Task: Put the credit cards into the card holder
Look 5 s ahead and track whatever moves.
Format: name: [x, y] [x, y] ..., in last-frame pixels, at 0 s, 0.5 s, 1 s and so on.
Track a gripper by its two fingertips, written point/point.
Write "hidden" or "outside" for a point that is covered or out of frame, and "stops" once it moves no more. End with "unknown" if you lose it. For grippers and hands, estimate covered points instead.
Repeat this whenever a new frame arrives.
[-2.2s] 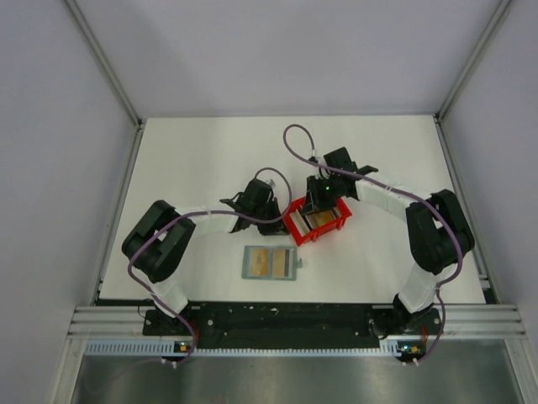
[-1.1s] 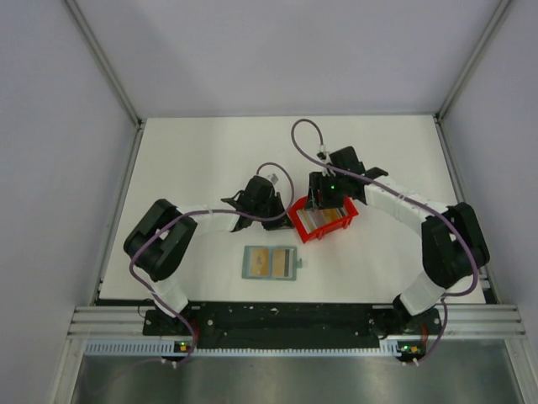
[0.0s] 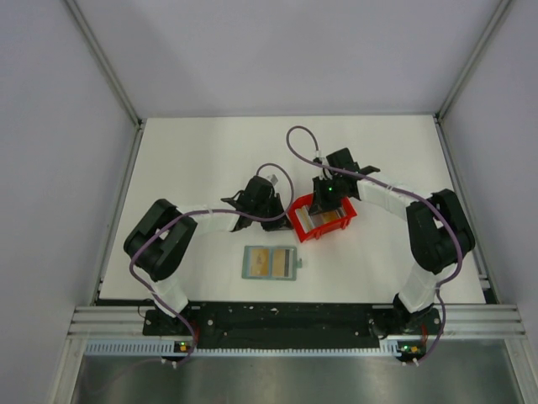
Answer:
white credit card with black stripe: hidden hidden [321, 215] [325, 213] [326, 213] [326, 209] [321, 201] [299, 224] [280, 243] [282, 245] [286, 257]
robot's left gripper: [292, 226]/[292, 226] [293, 226]/[293, 226] [294, 225]/[294, 225] [294, 224]/[294, 224] [294, 224]/[294, 224] [292, 222]/[293, 222] [267, 214]/[287, 209] [230, 232]/[255, 222] [225, 250]/[249, 240] [231, 258]/[253, 249] [241, 260]/[259, 252]
robot's right gripper: [310, 214]/[310, 214] [313, 211]/[313, 211] [321, 208]/[321, 208] [327, 211]/[328, 211] [328, 212]/[328, 212] [328, 212]/[328, 212] [323, 202]/[323, 202] [292, 231]/[292, 231] [283, 246]/[283, 246] [284, 249]/[284, 249] [288, 258]/[288, 258]

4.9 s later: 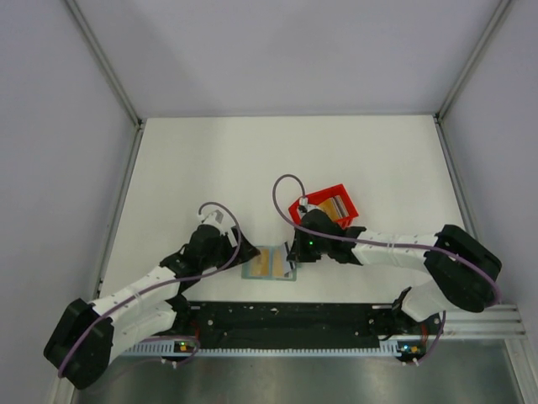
robot's left gripper: [240, 259]/[258, 252] [244, 261]/[255, 256] [248, 259]/[253, 257] [253, 258]/[254, 258] [256, 257]/[258, 257] [259, 258]/[261, 257] [260, 258]/[262, 258] [257, 260]/[259, 259] [253, 261]/[255, 260] stops

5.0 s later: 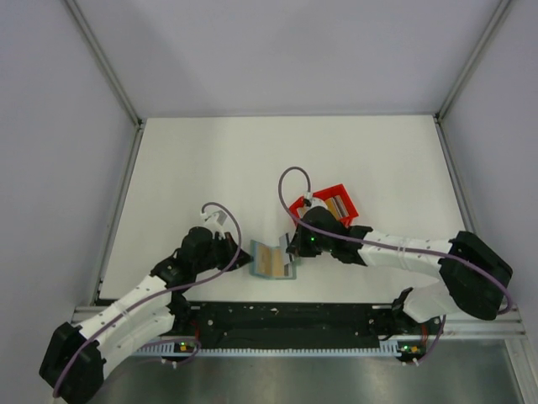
white credit card with black stripe: [287, 249] [276, 246] [266, 244] [262, 242] stops
robot's right gripper: [287, 250]/[287, 250] [264, 246]/[264, 246] [267, 245]/[267, 245] [261, 241]/[261, 241] [262, 243]/[262, 243] [263, 242]/[263, 242] [259, 240]/[259, 240] stops

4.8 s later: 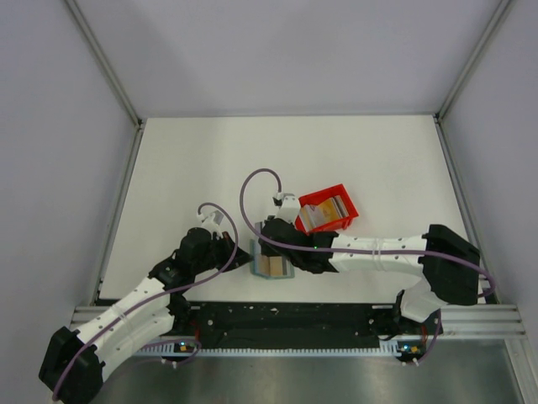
white credit card with black stripe: [261, 237] [261, 241] [261, 237] [272, 249] [278, 258] [275, 259] [273, 259] [271, 258] stops
robot's left gripper: [252, 257]/[252, 257] [252, 257]/[252, 257] [251, 257]/[251, 257] [237, 265]/[244, 262] [240, 266]/[240, 266] stops
robot's right gripper: [260, 239]/[260, 239] [261, 242]/[261, 242] [261, 242]/[261, 242] [273, 247]/[273, 247] [277, 260]/[277, 260] [273, 260]/[273, 260] [272, 261]/[272, 261] [273, 258]/[273, 258] [272, 259]/[272, 259] stops

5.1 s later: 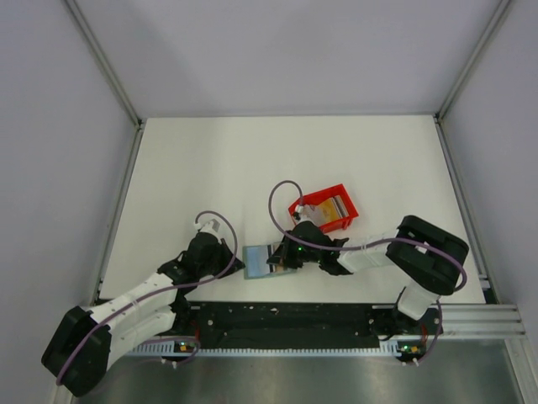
pale green folding card holder: [270, 261] [276, 263] [285, 261] [290, 261] [290, 261] [288, 260] stops
white credit card with black stripe: [266, 259] [272, 260] [281, 260] [286, 260] [286, 260] [282, 260] [281, 260] [276, 261] [275, 261] stops
robot's left gripper: [243, 265]/[243, 265] [244, 265]/[244, 265] [244, 265]/[248, 263] [245, 264]/[249, 263] [249, 263]/[253, 262] [252, 266]/[257, 264] [253, 265]/[258, 263] [256, 264]/[260, 262] stops
robot's right gripper: [268, 262]/[268, 262] [271, 262]/[277, 263] [278, 261]/[287, 261] [287, 258]/[300, 257] [282, 260]/[296, 259] [274, 261]/[286, 260] [280, 257]/[293, 256] [276, 260]/[287, 260] [282, 258]/[294, 258] [278, 260]/[286, 260] [275, 261]/[282, 260]

